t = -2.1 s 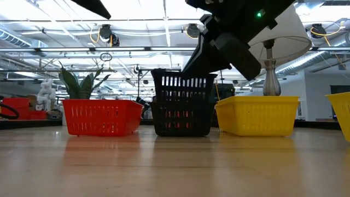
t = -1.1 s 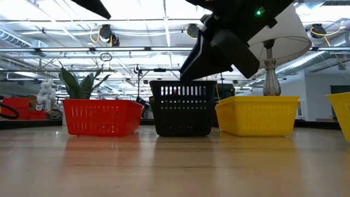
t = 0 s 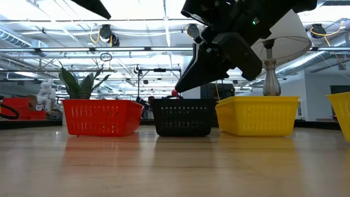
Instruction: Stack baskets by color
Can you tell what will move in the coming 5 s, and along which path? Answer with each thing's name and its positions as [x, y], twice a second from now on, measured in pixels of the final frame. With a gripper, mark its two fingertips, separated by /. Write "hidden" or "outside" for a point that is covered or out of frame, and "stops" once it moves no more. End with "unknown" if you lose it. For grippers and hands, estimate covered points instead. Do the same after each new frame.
robot's left gripper: [111, 18]/[108, 17] [111, 18]/[108, 17] [114, 22]/[114, 22] [120, 24]/[120, 24] [151, 46]/[152, 48] [167, 86]/[167, 89] [169, 102]/[168, 105] [168, 108]/[167, 111] [168, 111]/[167, 113] [163, 104]/[163, 104] [145, 53]/[144, 53]
robot's right gripper: [173, 90]/[173, 90] [171, 79]/[171, 79] [186, 68]/[186, 68] [196, 70]/[196, 70] [222, 51]/[222, 51] [232, 47]/[231, 47] stops

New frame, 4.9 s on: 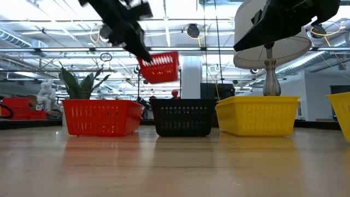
red plastic basket: [159, 67] [135, 36] [119, 17] [113, 2] [112, 0] [108, 9] [104, 28] [103, 46] [103, 75] [104, 91] [104, 101]
robot's left gripper: [151, 62]/[151, 62] [121, 28]/[121, 28] outside outside outside outside [86, 11]/[84, 11] [87, 34]/[86, 34] [87, 69]/[86, 70] [89, 86]/[87, 87] [90, 88]/[85, 91]

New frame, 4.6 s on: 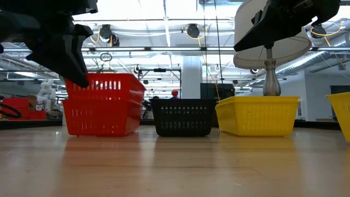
red plastic basket: [104, 94] [104, 103] [103, 113] stops
robot's left gripper: [89, 86]/[87, 87] [92, 88]/[86, 92] [96, 65]/[87, 66] [64, 44]/[49, 38] outside outside outside outside outside outside outside

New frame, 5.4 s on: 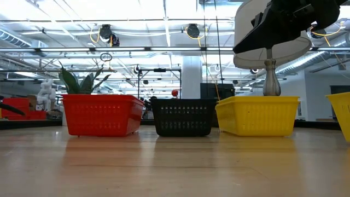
red plastic basket: hidden hidden [12, 36] [34, 22] [68, 10] [92, 17] [98, 36] [97, 62] [99, 76] [101, 88] [103, 99]
robot's left gripper: outside outside outside outside outside [84, 4]/[83, 4] [91, 26]/[90, 26] [92, 60]/[90, 60] [94, 66]/[93, 66] [97, 81]/[96, 81] [105, 79]/[101, 81]

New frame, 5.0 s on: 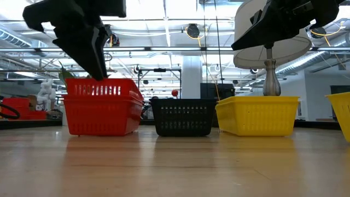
red plastic basket: [103, 99] [103, 106] [103, 110] stops
robot's left gripper: [105, 79]/[101, 81] [119, 46]/[113, 43] [121, 38]/[114, 36] [114, 48]/[106, 48] [116, 49]/[110, 49] [116, 48]/[109, 48] [112, 47]/[105, 46] [106, 43]/[97, 41] [105, 43]/[97, 41] [105, 42]/[97, 41] [106, 39]/[99, 38]
robot's right gripper: [232, 46]/[231, 46] [226, 56]/[226, 56] [230, 74]/[230, 74] [228, 59]/[228, 58] [242, 79]/[240, 79] [246, 103]/[242, 103] [247, 112]/[241, 112] [249, 123]/[244, 122] [243, 116]/[242, 116] [232, 84]/[232, 84] [221, 44]/[221, 44]

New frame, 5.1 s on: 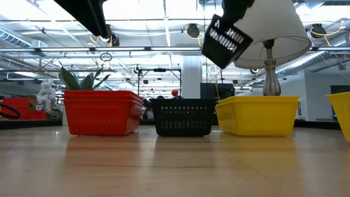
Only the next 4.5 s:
black plastic basket: [225, 42] [213, 36] [202, 30] [192, 30] [185, 54] [183, 71] [187, 86] [192, 101] [189, 113] [189, 113]
robot's left gripper: [105, 38]/[99, 38] [96, 24]/[93, 21] [86, 32]/[82, 29] [86, 31]/[82, 28] [86, 31]/[82, 28] [86, 31]/[82, 28] [89, 27]/[85, 23] stops
robot's right gripper: [218, 35]/[218, 35] [199, 7]/[199, 7] [184, 14]/[184, 14] [178, 16]/[178, 16] [172, 48]/[172, 48] [172, 72]/[172, 72] [184, 93]/[184, 93] [179, 95]/[179, 93] [173, 95]/[173, 94] [172, 90]/[172, 90]

